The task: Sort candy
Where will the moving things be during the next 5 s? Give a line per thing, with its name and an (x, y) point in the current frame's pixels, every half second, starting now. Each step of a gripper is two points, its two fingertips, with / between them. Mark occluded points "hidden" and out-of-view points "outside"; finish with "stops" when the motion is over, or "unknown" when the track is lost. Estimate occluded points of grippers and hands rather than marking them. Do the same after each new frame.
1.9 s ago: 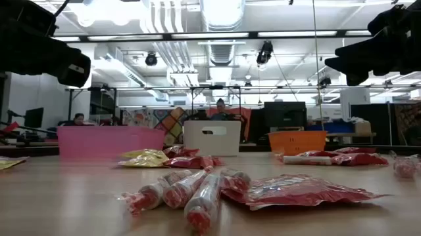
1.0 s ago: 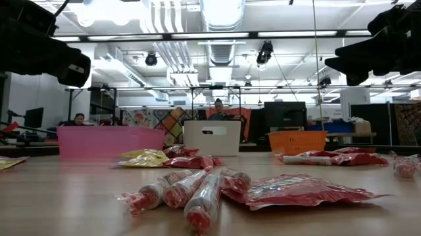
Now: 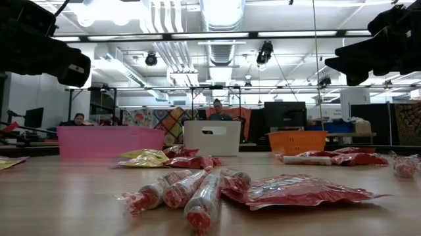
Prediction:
yellow candy packet: (8, 163) (8, 163) (8, 163) (8, 163) (8, 163) (8, 163) (8, 163) (7, 163) (6, 164) (15, 138) (101, 84)
robot's left gripper: (76, 53)/(66, 49) (76, 53)/(66, 49) outside outside (110, 45)/(107, 37) (23, 101)/(15, 95) (13, 142)/outside (7, 169)/outside outside (27, 136)/(27, 136) (129, 62)/(129, 62)
robot's right gripper: (334, 64)/(325, 72) (334, 64)/(325, 72) (334, 64)/(325, 72) (327, 56)/(322, 70) (323, 53)/(320, 68) (323, 57)/(320, 71) (328, 52)/(323, 68) stops

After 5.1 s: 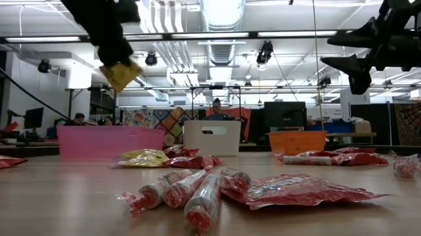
yellow candy packet: (121, 74) (116, 120) hidden hidden hidden hidden hidden hidden hidden hidden hidden
red candy packet: (317, 156) (317, 156) (317, 156) (317, 156) (317, 156) (317, 156) (317, 156) (317, 156) (317, 156) (312, 155) (307, 149)
robot's left gripper: (127, 65)/(127, 65) (122, 113)/(122, 113) (126, 127)/(126, 127) (127, 128)/(128, 131) (133, 106)/(136, 108) (171, 53)/(173, 50) (167, 64)/(169, 62) (154, 56)/(154, 54) (141, 61)/(140, 59) stops
robot's right gripper: (325, 54)/(321, 69) (323, 56)/(320, 71) (322, 56)/(320, 71) (322, 56)/(320, 71) (323, 56)/(321, 72) (320, 87)/(324, 102) (348, 112)/(359, 118) (364, 123)/(357, 126) (340, 144)/(329, 142) (333, 164)/(325, 160) (329, 157)/(329, 156)

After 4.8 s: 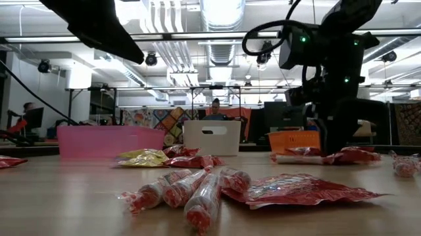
red candy packet: (309, 153) (304, 141) (299, 130) (293, 127) (291, 130) (291, 130) hidden hidden hidden hidden hidden
robot's left gripper: (141, 60)/(142, 58) (141, 60)/(142, 58) (141, 60)/(142, 58) (141, 61)/(141, 58) (140, 62)/(141, 59) (140, 62)/(141, 59) (140, 62)/(141, 59) (138, 63)/(139, 60) (130, 78)/(129, 75) (132, 125)/(127, 128) (137, 119)/(134, 123)
robot's right gripper: (330, 163)/(329, 162) (318, 130)/(318, 130) (287, 91)/(287, 91) (302, 127)/(302, 127) (297, 130)/(297, 130) (297, 129)/(297, 129) (294, 129)/(295, 129) (286, 114)/(289, 115) (281, 75)/(282, 79) (294, 77)/(293, 83) (302, 132)/(300, 134)

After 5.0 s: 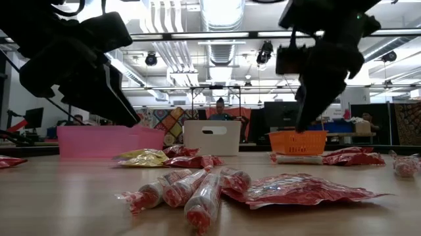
wrapped candy roll: (300, 159) (287, 159) (285, 160) (281, 160) (258, 132) (223, 98) (212, 113) (205, 122) hidden hidden hidden
robot's left gripper: (137, 119)/(134, 123) (127, 83)/(123, 82) (120, 50)/(115, 42) (119, 63)/(114, 58) (115, 66)/(109, 62) (105, 53)/(101, 46) (106, 32)/(105, 22) (107, 36)/(106, 27) (83, 65)/(82, 49) outside outside
robot's right gripper: (302, 132)/(300, 134) (295, 161)/(294, 161) (285, 158)/(284, 157) (285, 175)/(284, 175) (255, 125)/(255, 125) (208, 79)/(208, 79) (207, 113)/(207, 113) (202, 119)/(202, 118) (206, 87)/(207, 89) (247, 71)/(245, 77) (256, 63)/(253, 74)

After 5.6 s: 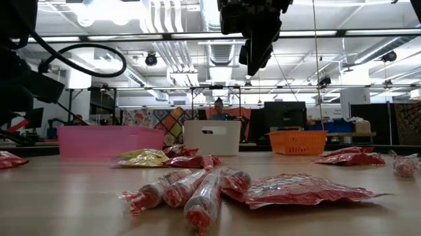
red candy packet: (8, 160) (64, 102) (120, 45) (154, 26) (160, 27) (187, 53) (238, 88) (283, 106) hidden hidden hidden
robot's left gripper: outside (59, 93)/(59, 92) (130, 26)/(130, 26) (158, 30)/(158, 30) (162, 27)/(162, 26) (148, 25)/(147, 15) (132, 27)/(130, 13) (129, 33)/(127, 20) (131, 41)/(129, 29) (115, 62)/(113, 51) (129, 101)/(120, 103)
robot's right gripper: (255, 64)/(252, 74) (230, 66)/(224, 76) (166, 31)/(163, 35) (165, 21)/(159, 22) (165, 21)/(163, 21) (187, 45)/(187, 46) (242, 84)/(242, 84) (286, 110)/(286, 109) (284, 126)/(289, 123) (271, 95)/(276, 96) (288, 65)/(288, 73)

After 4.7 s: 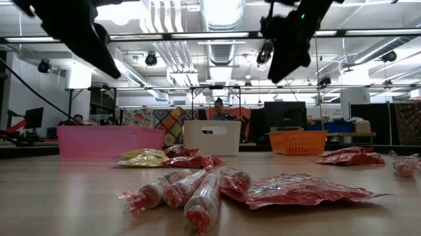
wrapped candy roll: (404, 167) (404, 167) (404, 167) (396, 166) (383, 165) (335, 139) (221, 72) (210, 99) hidden hidden hidden
robot's left gripper: (119, 77)/(113, 72) (140, 102)/(132, 103) (139, 101)/(132, 101) (137, 38)/(127, 24) (137, 17)/(130, 2) (136, 30)/(130, 17) (118, 53)/(112, 45) (104, 66)/(100, 61) (105, 66)/(101, 61) (107, 70)/(103, 65) (121, 87)/(117, 86)
robot's right gripper: (270, 78)/(274, 82) (311, 67)/(310, 78) (408, 124)/(386, 127) outside/(391, 161) (379, 178)/(366, 176) (326, 141)/(321, 141) (212, 73)/(212, 73) (202, 100)/(202, 100) (201, 113)/(204, 113) (204, 76)/(206, 81) (232, 49)/(230, 60)

